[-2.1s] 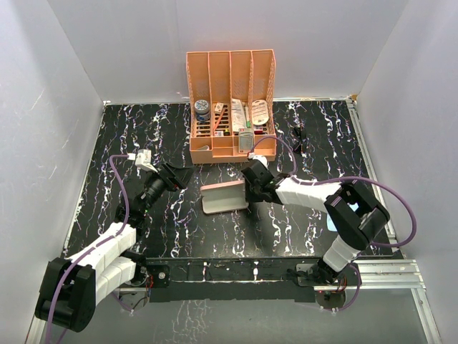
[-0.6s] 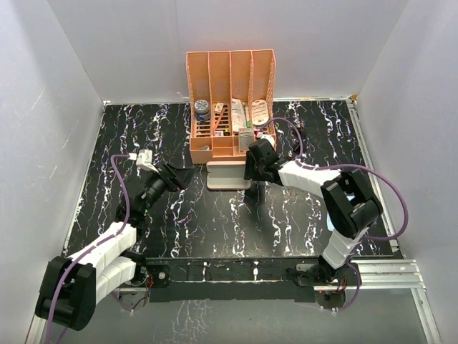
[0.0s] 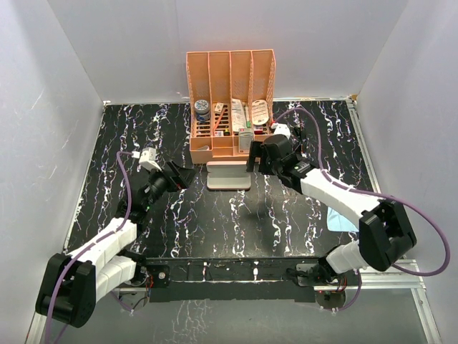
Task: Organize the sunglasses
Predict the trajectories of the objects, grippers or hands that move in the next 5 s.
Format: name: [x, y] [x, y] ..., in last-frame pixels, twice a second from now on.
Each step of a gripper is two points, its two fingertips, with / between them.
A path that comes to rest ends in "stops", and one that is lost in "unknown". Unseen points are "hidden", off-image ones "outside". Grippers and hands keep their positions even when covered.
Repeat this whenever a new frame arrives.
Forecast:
robot's left gripper: [181, 172]/[197, 170] [180, 177]/[198, 175] [179, 180]/[201, 179] [175, 183]/[198, 180] [187, 187]/[209, 186] [195, 190]/[217, 191] [198, 192]/[219, 193] [201, 197]/[222, 198] [208, 197]/[230, 200] stops
robot's right gripper: [248, 163]/[270, 165] [255, 163]/[281, 164] [263, 161]/[289, 162] [276, 168]/[303, 174] [293, 172]/[320, 180] [304, 180]/[327, 189] [309, 188]/[328, 195] [312, 189]/[331, 198] [320, 187]/[338, 197] [324, 193]/[337, 200] [325, 195]/[338, 203]

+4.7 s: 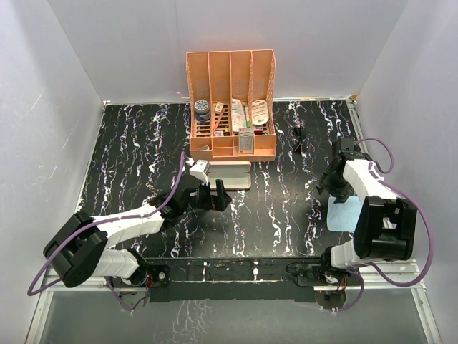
light blue cleaning cloth: [346, 214] [346, 214] [346, 214] [346, 214] [345, 213] [339, 212] [320, 210] [298, 207] [273, 208] [267, 207] [268, 205]
robot's left gripper: [210, 195]/[231, 199] [211, 195]/[232, 199] [212, 194]/[232, 198] [211, 195]/[232, 199] [211, 195]/[232, 199] [211, 195]/[232, 199] [211, 196]/[231, 200] [206, 193]/[227, 197] [199, 192]/[221, 195] stops
robot's right gripper: [322, 194]/[335, 201] [328, 197]/[340, 204] [329, 200]/[337, 206] [329, 202]/[335, 206] [330, 202]/[333, 204] [328, 203]/[329, 203] [321, 200]/[322, 200] [284, 197]/[285, 198] [253, 202]/[254, 203] [252, 201]/[252, 201] [262, 200]/[262, 200]

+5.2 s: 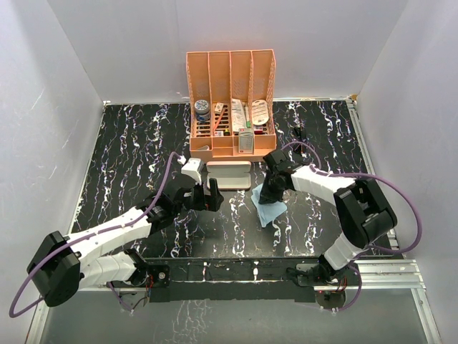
light blue cleaning cloth: [268, 205] [264, 207] [263, 208] [263, 208] [263, 208] [263, 208] [263, 208] [263, 208] [253, 211] [237, 214] [234, 214]
robot's left gripper: [200, 194]/[223, 198] [202, 196]/[224, 200] [201, 195]/[224, 199] [201, 193]/[224, 198] [201, 193]/[224, 197] [194, 195]/[218, 198] [187, 194]/[212, 196] [184, 195]/[208, 194] [171, 195]/[196, 191] stops
robot's right gripper: [260, 202]/[261, 202] [249, 207]/[250, 207] [249, 205]/[253, 206] [263, 190]/[267, 190] [266, 195]/[269, 194] [251, 212]/[256, 210] [252, 216]/[257, 214] [251, 218]/[255, 216] [244, 219]/[245, 219] [220, 219]/[221, 219] [219, 219]/[224, 218]

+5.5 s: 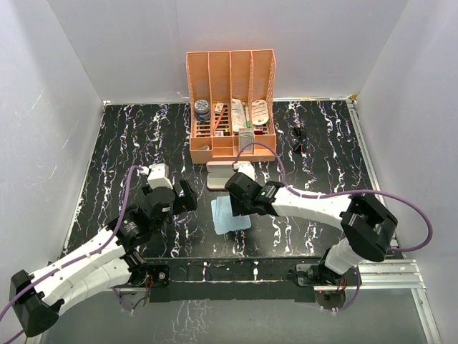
robot's right gripper: [235, 210]/[245, 208] [249, 205]/[256, 203] [249, 209]/[255, 207] [247, 210]/[253, 208] [245, 210]/[251, 209] [245, 209]/[250, 208] [245, 209]/[250, 208] [243, 209]/[247, 208] [243, 209]/[244, 208] [246, 211]/[247, 211] [251, 214]/[252, 214]

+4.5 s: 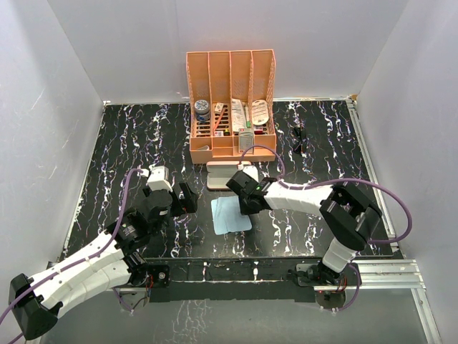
light blue cleaning cloth: [231, 214] [234, 216] [234, 216] [231, 217] [229, 217] [228, 217] [227, 218] [227, 219] [226, 220] stops
robot's right gripper: [246, 211]/[247, 211] [251, 214]/[252, 214] [249, 214]/[250, 213] [239, 214]/[240, 213] [233, 213]/[234, 213] [233, 217]/[234, 217] [228, 217]/[229, 217] [226, 218]/[227, 218] [224, 218]/[225, 218] [223, 220]/[224, 220] [219, 218]/[220, 218]

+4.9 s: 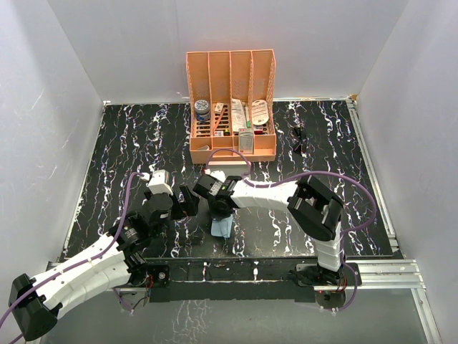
light blue cleaning cloth: [223, 220] [223, 219] [223, 219] [223, 218] [222, 218] [222, 218] [224, 219] [227, 219] [227, 219] [231, 219] [240, 219]
robot's right gripper: [218, 218]/[219, 218] [223, 217]/[224, 217] [226, 216]/[227, 216] [222, 215]/[223, 215] [218, 213]/[218, 213] [216, 213]/[217, 213] [221, 216]/[222, 216] [227, 214]/[228, 214] [228, 211]/[229, 210] [240, 207]/[241, 207] [260, 215]/[261, 214]

